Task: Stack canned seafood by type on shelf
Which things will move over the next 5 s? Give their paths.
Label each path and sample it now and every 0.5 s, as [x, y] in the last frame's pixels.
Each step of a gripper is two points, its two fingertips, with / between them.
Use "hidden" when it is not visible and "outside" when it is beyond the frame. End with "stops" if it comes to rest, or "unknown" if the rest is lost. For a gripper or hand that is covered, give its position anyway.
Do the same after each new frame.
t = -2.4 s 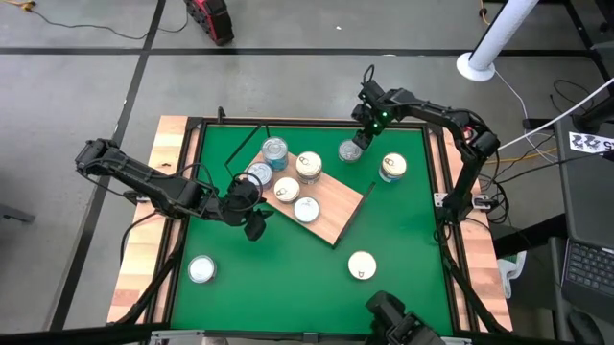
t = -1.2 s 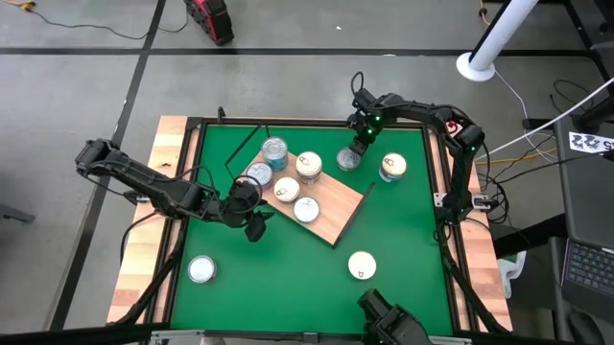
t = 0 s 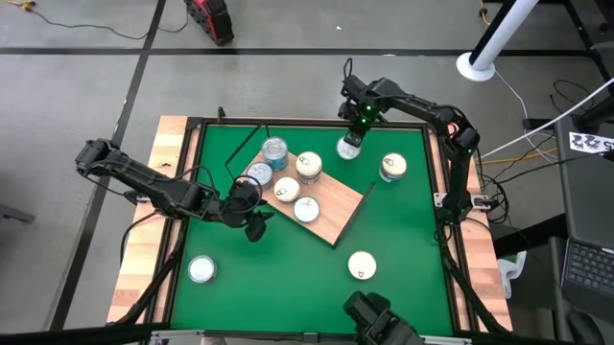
silver can: [348, 148] [346, 159] [344, 170] [339, 187] [328, 200] [314, 206] [307, 208] stops
robot's right gripper: [352, 137]/[352, 137] [350, 142]/[350, 142] [346, 158]/[346, 158] [339, 176]/[339, 176] [332, 189]/[332, 189] [315, 192]/[315, 192] [311, 191]/[311, 191] [311, 193]/[311, 193] [312, 194]/[312, 194] [312, 196]/[314, 192] [320, 187]/[322, 180]

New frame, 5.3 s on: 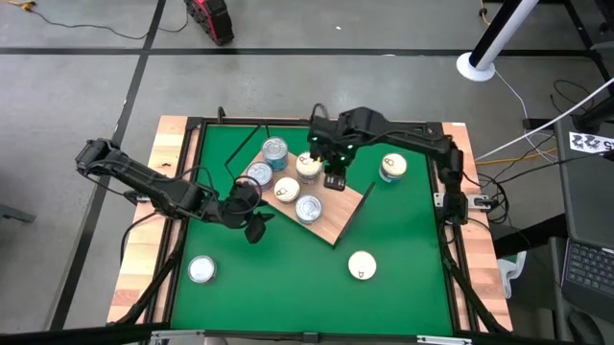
robot's left gripper: [269, 204]/[275, 216] [286, 205]/[289, 220] [305, 216]/[306, 232] [326, 218]/[328, 235] [326, 202]/[330, 218] [323, 196]/[327, 212] stops
robot's right gripper: [329, 176]/[331, 169] [347, 164]/[348, 155] [373, 199]/[373, 189] [391, 216]/[393, 208] [394, 196]/[397, 188] [387, 187]/[389, 179] [390, 175]/[392, 168] [392, 179]/[394, 172] [390, 176]/[392, 170] [392, 172]/[392, 172] [388, 169]/[388, 169]

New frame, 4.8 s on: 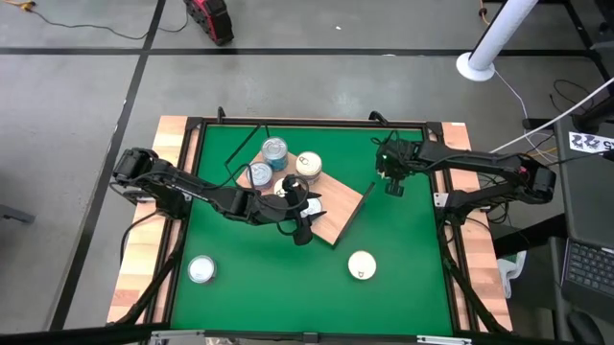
purple can with gold lid: hidden [389, 165] [388, 163] [386, 159] [381, 153] [375, 150] [369, 148] [364, 147] [359, 148] [350, 155] [344, 154]
robot's left gripper: [322, 196]/[326, 212] [322, 196]/[326, 212] [322, 196]/[326, 212] [322, 197]/[326, 212] [322, 196]/[326, 212] [321, 194]/[325, 209] [321, 192]/[325, 208] [315, 186]/[320, 202] [307, 179]/[312, 194] [306, 163]/[312, 178] [304, 155]/[311, 170]
robot's right gripper: [389, 170]/[389, 170] [388, 169]/[388, 169] [390, 168]/[390, 168] [386, 162]/[387, 162] [383, 154]/[383, 154] [378, 154]/[378, 154] [372, 151]/[372, 151] [367, 151]/[367, 151] [362, 152]/[362, 152] [355, 159]/[355, 159] [349, 158]/[349, 158]

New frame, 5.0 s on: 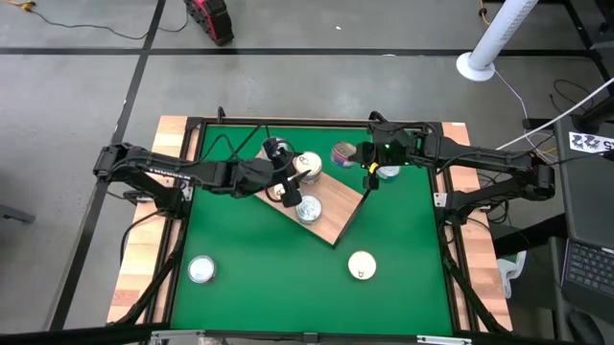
purple can with gold lid: [344, 154] [348, 170] [366, 173] [367, 172] [364, 168] [360, 166] stops
robot's left gripper: [304, 155]/[311, 170] [310, 154]/[314, 170] [321, 163]/[323, 179] stops
robot's right gripper: [349, 158]/[349, 158] [349, 158]/[349, 158] [351, 159]/[351, 159] [353, 152]/[354, 146] [366, 146]/[372, 134] [365, 147]/[369, 140] [364, 150]/[369, 143] [357, 152]/[362, 142] [360, 159]/[365, 149] [363, 164]/[367, 154] [362, 166]/[366, 156]

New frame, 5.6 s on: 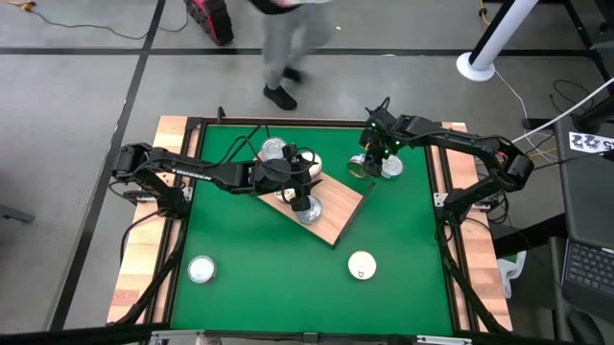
teal can with silver lid: [390, 168] [390, 168] [390, 168] [390, 168] [390, 168] [390, 168] hidden hidden hidden hidden [371, 149]
robot's right gripper: [362, 165]/[366, 155] [360, 165]/[364, 156] [359, 165]/[363, 156] [361, 165]/[365, 155] [387, 168]/[390, 158] [392, 182]/[396, 172] [390, 179]/[394, 169] [387, 164]/[389, 160] [388, 162]/[388, 162] [380, 165]/[380, 165] [372, 155]/[372, 155]

